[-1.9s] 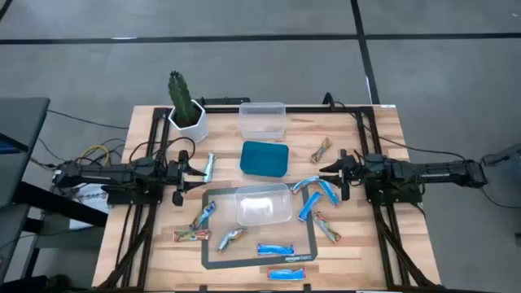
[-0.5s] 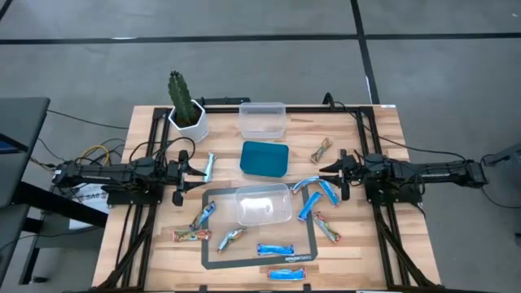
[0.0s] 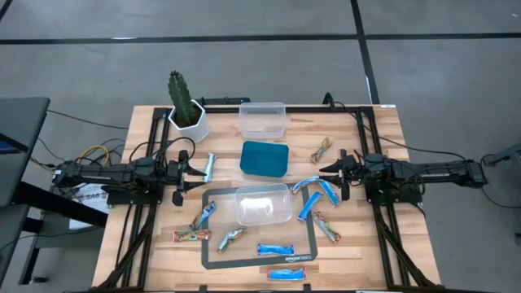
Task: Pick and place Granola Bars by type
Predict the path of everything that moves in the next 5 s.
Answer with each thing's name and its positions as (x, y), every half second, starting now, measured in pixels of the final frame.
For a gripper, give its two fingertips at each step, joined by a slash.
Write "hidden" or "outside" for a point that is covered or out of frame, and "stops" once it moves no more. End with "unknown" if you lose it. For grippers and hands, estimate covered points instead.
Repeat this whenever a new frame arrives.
robot's left gripper: (207, 176)/(206, 183) (207, 176)/(206, 183) (207, 167)/(207, 174) (206, 153)/(209, 159) (207, 156)/(212, 160) (210, 154)/(215, 159) (204, 156)/(209, 160) (203, 160)/(212, 166) (207, 165)/(216, 171) (209, 167)/(214, 170) (213, 167)/(215, 169)

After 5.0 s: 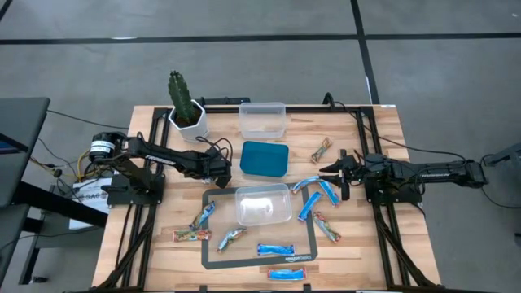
pale blue granola bar: (210, 168) hidden (220, 152) (225, 146) (254, 151) (262, 156) (264, 159) stops
robot's left gripper: (213, 167)/(215, 169) (216, 158)/(218, 159) (221, 149)/(223, 150) (227, 145)/(230, 147) (255, 147)/(256, 150) (263, 152)/(263, 155) (263, 152)/(264, 156) (252, 155)/(254, 161) (232, 171)/(234, 178) (220, 201)/(219, 208) (217, 211)/(217, 218)

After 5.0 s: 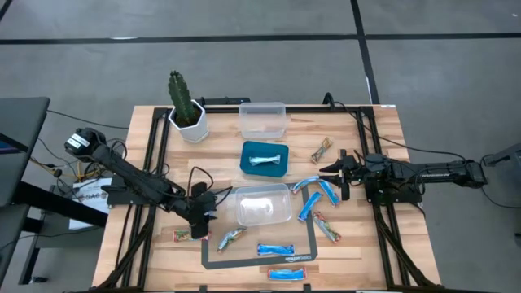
teal and brown granola bar: (231, 238) hidden hidden hidden (231, 238) (231, 238) (231, 238) (231, 238) (236, 219) (242, 196) (248, 173)
robot's left gripper: (217, 211)/(217, 218) (227, 226)/(228, 233) (227, 234)/(229, 241) (227, 234)/(229, 243) (229, 231)/(232, 243) (229, 228)/(231, 239) (230, 233)/(232, 241) (231, 235)/(231, 238) (226, 236)/(227, 239) (235, 211)/(236, 214) (251, 169)/(252, 172)

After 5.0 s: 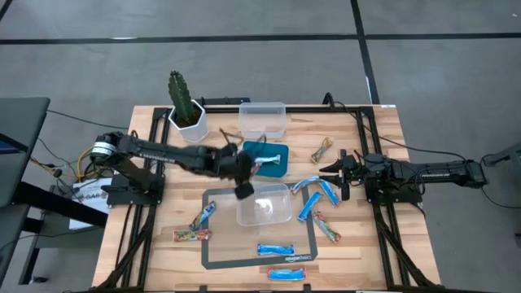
teal and brown granola bar: (248, 173) (250, 146) (253, 150) (257, 151) (260, 153) stops
robot's left gripper: (251, 169)/(252, 172) (253, 143)/(255, 146) (258, 147)/(259, 150) (256, 146)/(257, 151) (250, 152)/(252, 160) (219, 183)/(219, 191) (208, 187)/(209, 195) (200, 203)/(203, 210) (200, 211)/(204, 218) (201, 213)/(204, 219) (203, 214)/(206, 220)

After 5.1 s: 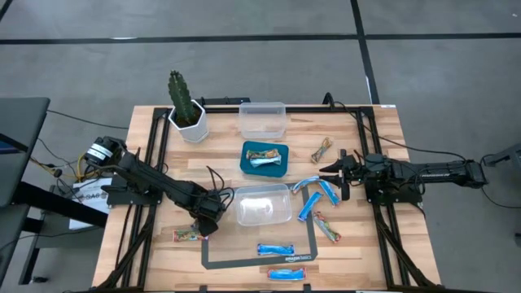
dark blue and brown granola bar: (203, 215) (212, 205) (222, 193) (230, 184) (243, 144) (243, 118) hidden hidden hidden (258, 115) (259, 116)
robot's left gripper: (204, 215)/(206, 219) (210, 215)/(211, 217) (228, 194)/(229, 195) (234, 185)/(235, 187) (245, 142)/(246, 144) (246, 118)/(247, 119) (250, 102)/(252, 104) (258, 103)/(258, 105) (255, 108)/(256, 110) (252, 108)/(254, 113) (252, 114)/(254, 120)

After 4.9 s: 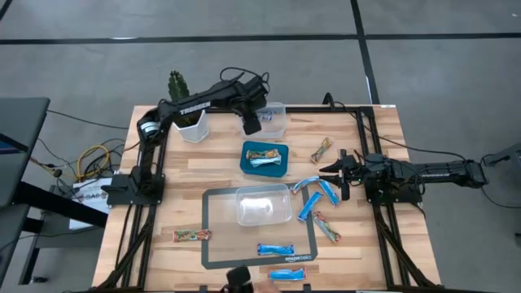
red and green granola bar: (191, 235) (191, 235) (191, 235) (191, 235) (191, 235) (191, 235) (191, 235) (191, 235) (197, 239) (218, 228) (237, 189)
robot's left gripper: (251, 112)/(253, 117) (248, 128)/(250, 136) (223, 175)/(223, 182) (197, 218)/(196, 226) (182, 228)/(183, 235) (184, 228)/(185, 236) (189, 231)/(188, 244) (189, 232)/(189, 240) (194, 240)/(193, 245) (220, 229)/(219, 235) (236, 183)/(236, 189)

